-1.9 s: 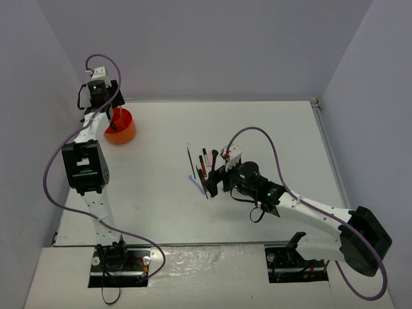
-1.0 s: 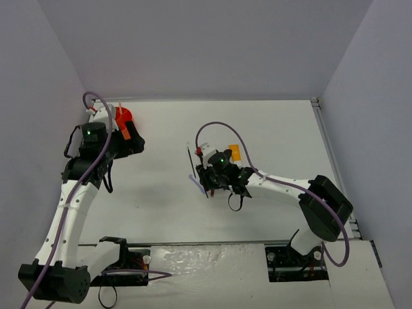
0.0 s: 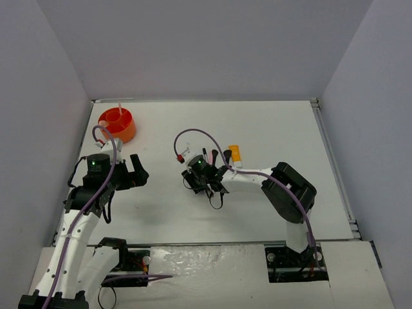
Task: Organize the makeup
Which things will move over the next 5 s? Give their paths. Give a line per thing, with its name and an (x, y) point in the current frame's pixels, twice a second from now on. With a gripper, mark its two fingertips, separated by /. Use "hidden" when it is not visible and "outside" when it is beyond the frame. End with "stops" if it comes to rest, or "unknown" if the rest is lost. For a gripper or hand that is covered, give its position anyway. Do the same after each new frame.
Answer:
lavender eyebrow razor: hidden (190, 191) (185, 184) (188, 180) (186, 177) (178, 163) (160, 133) (119, 103) (109, 100) (109, 108) (110, 114)
robot's left gripper: (123, 178)/(146, 174) (125, 178)/(148, 174) (144, 177)/(162, 171) (170, 170)/(186, 165) (179, 166)/(182, 165) (178, 161)/(180, 161) (150, 120)/(152, 119) (112, 93)/(114, 92) (104, 93)/(106, 92) (107, 98)/(109, 97) (107, 108)/(114, 105)
robot's right gripper: (193, 187)/(198, 182) (191, 191)/(192, 190) (188, 188)/(189, 186) (183, 177)/(184, 175) (183, 175)/(185, 173) (180, 178)/(193, 165) (196, 171)/(215, 158) (202, 174)/(222, 162) stops

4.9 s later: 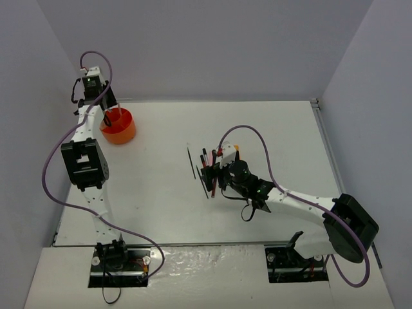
pink eyebrow razor: (210, 160) (210, 160) (210, 160) (210, 160) (209, 160) hidden hidden (198, 155) (187, 156) (184, 158) hidden
bright red lip gloss: (204, 166) (204, 166) (204, 166) (204, 166) (201, 167) (199, 168) stops
clear tube with black cap: (206, 157) (206, 157) (206, 157) (206, 157) (202, 158) (198, 159) (195, 160) (194, 160) hidden hidden hidden
thin black eyeliner brush: (191, 163) (191, 163) (191, 163) (191, 163) (191, 163) (189, 164) (185, 164) (181, 165) stops
robot's left gripper: (106, 104)/(113, 101) (100, 104)/(110, 100) (89, 124)/(112, 114) (113, 169)/(136, 162) (113, 169)/(136, 163) (113, 169)/(136, 163) (113, 169)/(136, 163) (126, 167)/(146, 162) (160, 156)/(176, 152) (169, 150)/(179, 147) (180, 152)/(183, 151)
robot's right gripper: (203, 176)/(222, 165) (209, 170)/(228, 161) (217, 144)/(223, 142) (208, 155)/(212, 154) (210, 156)/(213, 155) (205, 160)/(209, 159) (204, 160)/(209, 159) (207, 163)/(209, 162) (184, 156)/(186, 154) (180, 157)/(182, 155) (180, 157)/(182, 155)

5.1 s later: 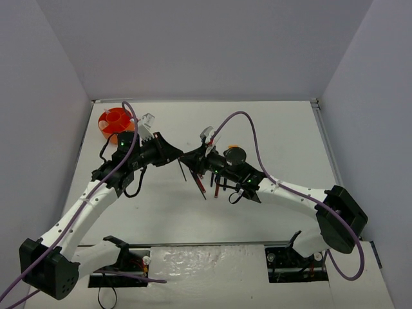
pink eyebrow razor: hidden (176, 154) (130, 107) (112, 98) (117, 107) hidden hidden hidden hidden hidden hidden
robot's left gripper: (181, 152)/(182, 152) (176, 150)/(178, 150) (130, 103)/(133, 102) (109, 93)/(111, 93) (116, 104)/(118, 104) (115, 107)/(121, 105) (101, 90)/(117, 84) (119, 136)/(140, 132) (115, 170)/(139, 166) stops
robot's right gripper: (180, 158)/(182, 156) (180, 160)/(196, 144) (202, 161)/(221, 150) (201, 165)/(220, 154) (200, 166)/(219, 156) (200, 166)/(218, 156) (210, 170)/(226, 163) (214, 183)/(223, 181) (216, 189)/(223, 188) (215, 189)/(222, 189) (218, 194)/(222, 194)

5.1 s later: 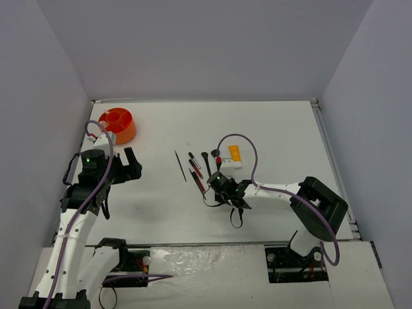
dark red lip gloss: hidden (206, 174) (198, 171) (186, 166) (182, 163) (167, 151) (132, 113) (125, 114) (128, 118) (129, 122) (129, 122)
robot's left gripper: (115, 170)/(139, 166) (122, 170)/(145, 166) (153, 159)/(170, 154) (172, 151)/(187, 149) (182, 150)/(185, 150) (163, 129)/(166, 129) (124, 103)/(127, 103) (120, 106)/(123, 105) (120, 106)/(125, 106) (113, 109)/(132, 104) (120, 142)/(144, 137)
robot's right gripper: (218, 194)/(221, 193) (216, 194)/(218, 193) (199, 175)/(202, 173) (188, 173)/(189, 172) (185, 174)/(189, 171) (189, 169)/(209, 157) (200, 173)/(219, 162) (198, 178)/(217, 166) (199, 180)/(217, 169) (203, 190)/(214, 183) (199, 189)/(205, 185)

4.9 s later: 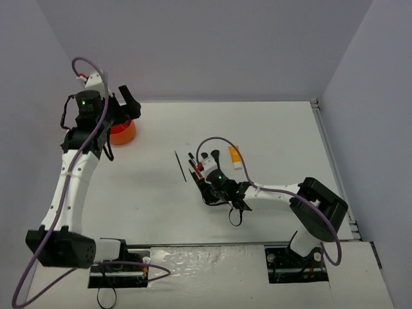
red lip gloss with long black cap: (199, 182) (199, 182) (199, 180) (193, 165) (189, 163) (187, 161) (178, 157) (134, 121) (126, 114) (122, 111) (124, 121)
robot's left gripper: (114, 112)/(138, 105) (123, 173)/(146, 169) (124, 174)/(147, 170) (145, 168)/(164, 163) (169, 154)/(187, 150) (184, 150)/(186, 149) (176, 145)/(178, 145) (128, 111)/(132, 110) (115, 99)/(118, 99) (119, 104)/(122, 103) (115, 112)/(128, 110)
robot's right gripper: (203, 193)/(211, 189) (200, 187)/(204, 184) (203, 185)/(205, 184) (197, 173)/(199, 172) (187, 164)/(189, 163) (186, 165)/(188, 163) (183, 171)/(199, 158) (189, 173)/(206, 161) (190, 177)/(206, 165) stops

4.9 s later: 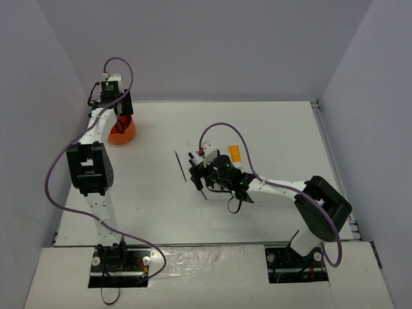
bright red lip gloss: (196, 169) (196, 169) (195, 169) (194, 168) (192, 161) (179, 164) (179, 162) (175, 155) (146, 116) (128, 115) (128, 121)
robot's left gripper: (116, 112)/(128, 111) (101, 108)/(122, 101) (119, 159)/(140, 154) (123, 167)/(144, 163) (134, 161)/(153, 156) (156, 154)/(174, 150) (174, 151)/(180, 150) (177, 145)/(179, 144) (141, 101)/(144, 101) (121, 100)/(124, 100) (121, 110)/(124, 109)
robot's right gripper: (192, 177)/(206, 167) (197, 178)/(204, 173) (198, 178)/(204, 174) (200, 177)/(202, 176) (199, 171)/(201, 170) (183, 170)/(185, 169) (182, 171)/(184, 170) (181, 172)/(193, 161) (191, 169)/(208, 157) (193, 173)/(210, 161) (194, 174)/(211, 162)

